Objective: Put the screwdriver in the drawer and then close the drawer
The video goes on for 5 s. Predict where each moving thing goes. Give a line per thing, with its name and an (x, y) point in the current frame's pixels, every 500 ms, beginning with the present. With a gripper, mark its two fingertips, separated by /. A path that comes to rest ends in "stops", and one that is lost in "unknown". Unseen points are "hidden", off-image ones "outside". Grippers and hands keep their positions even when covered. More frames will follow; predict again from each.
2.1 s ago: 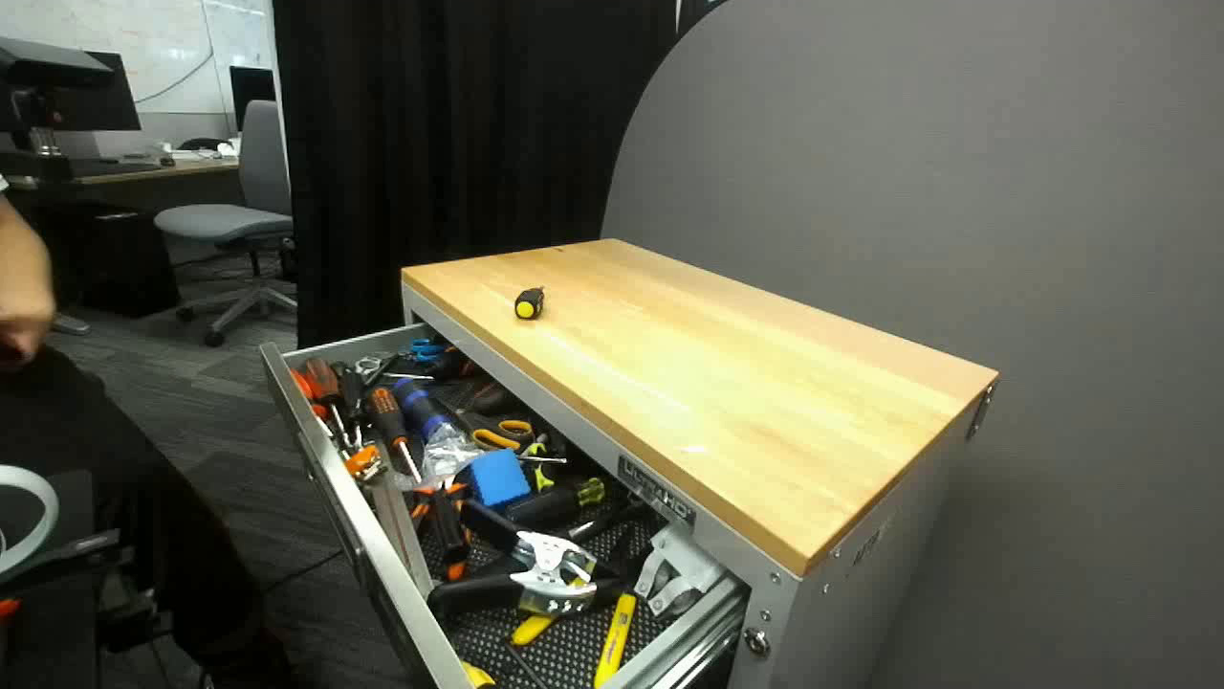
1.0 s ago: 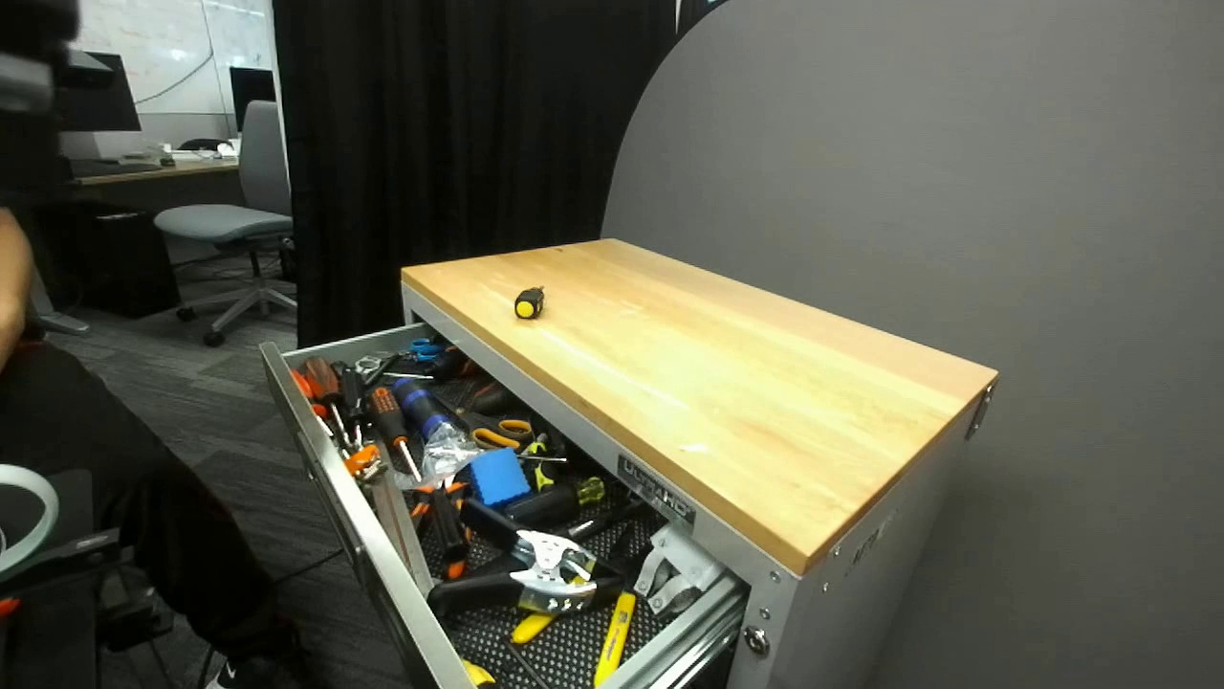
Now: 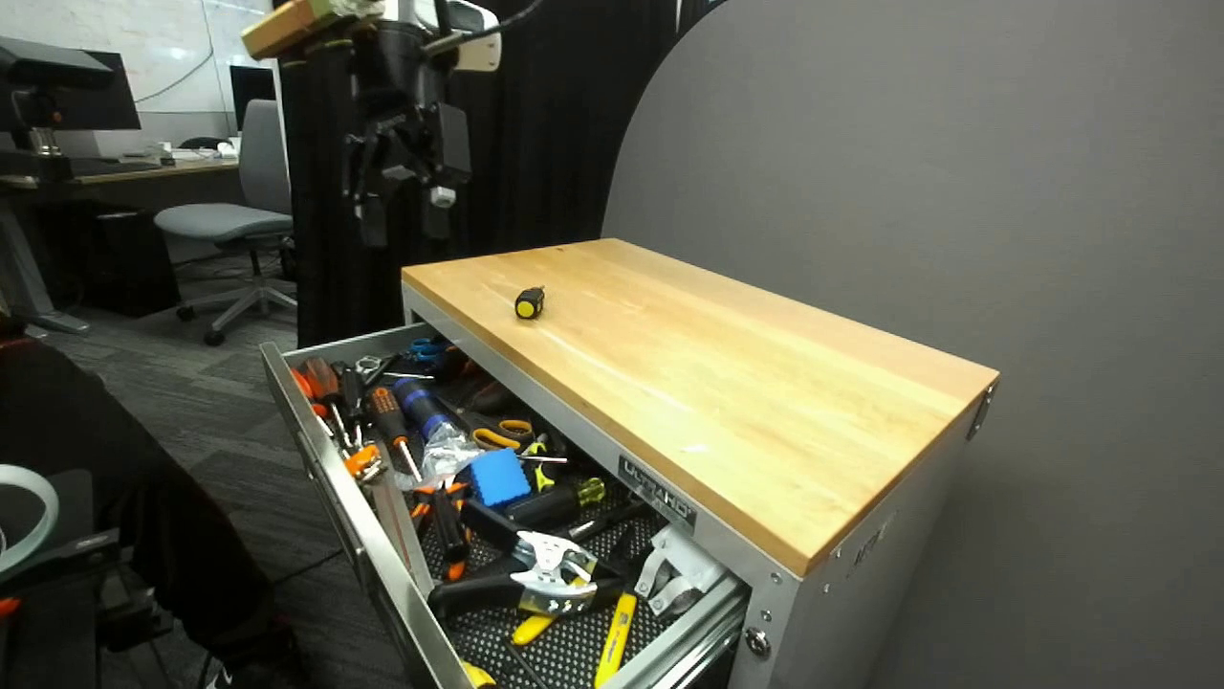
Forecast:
gripper: (437, 239)/(378, 248) (517, 292)/(457, 286) (509, 299)/(455, 281) (506, 302)/(455, 284) (509, 307)/(464, 290) (528, 294)/(483, 280) (548, 281)/(503, 272) (544, 291)/(503, 280) (545, 301)/(513, 292) (545, 300)/(524, 294) (550, 291)/(516, 282)

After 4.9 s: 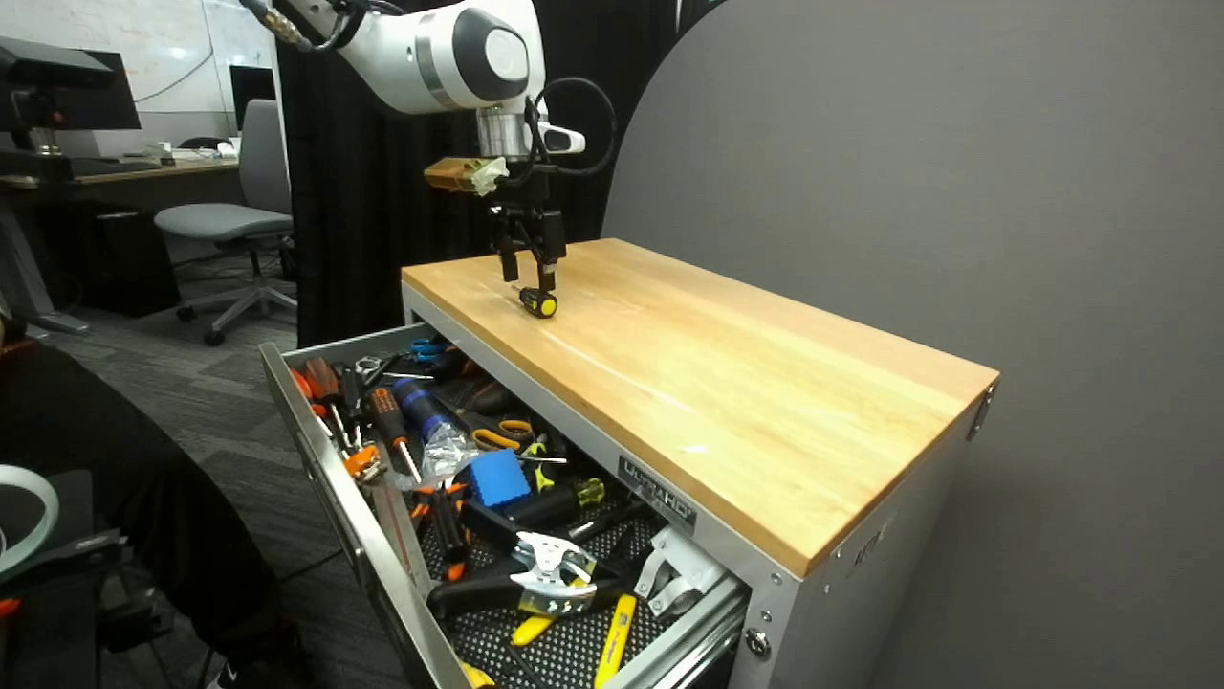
stubby black and yellow screwdriver: (537, 302) (534, 301) (532, 300) (529, 301) (520, 314) (475, 342) (425, 388) (411, 441) (411, 452) stops
gripper: (548, 293)/(514, 284) (553, 283)/(521, 277) (552, 293)/(523, 287) (541, 307)/(527, 304) (530, 320)/(517, 319) (479, 355)/(466, 353) (431, 394)/(420, 388) (417, 387)/(393, 379) (294, 373)/(279, 368) (186, 486)/(185, 469) (228, 518)/(228, 516)

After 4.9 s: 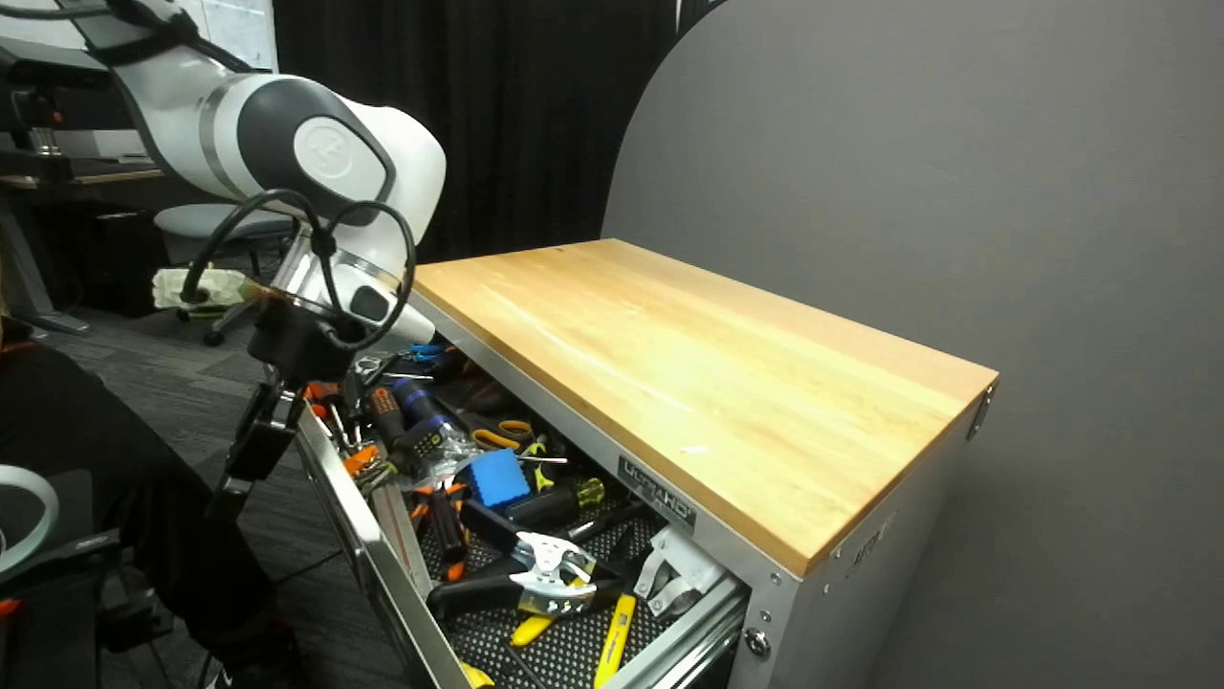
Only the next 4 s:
stubby black and yellow screwdriver: (411, 452) (416, 450) (444, 438) (472, 427) hidden hidden hidden hidden hidden
metal tool drawer with black front: (478, 503) (482, 502) (505, 495) (534, 487) (552, 482) (571, 476) (582, 472) (592, 468) (596, 467)
gripper: (222, 518)/(222, 513) (289, 505)/(289, 501) (337, 481)/(337, 478) (376, 446)/(376, 443) (398, 421)/(397, 418) (411, 395)/(410, 393) (420, 382)/(419, 380) (429, 376)/(428, 375) (431, 369)/(430, 368)

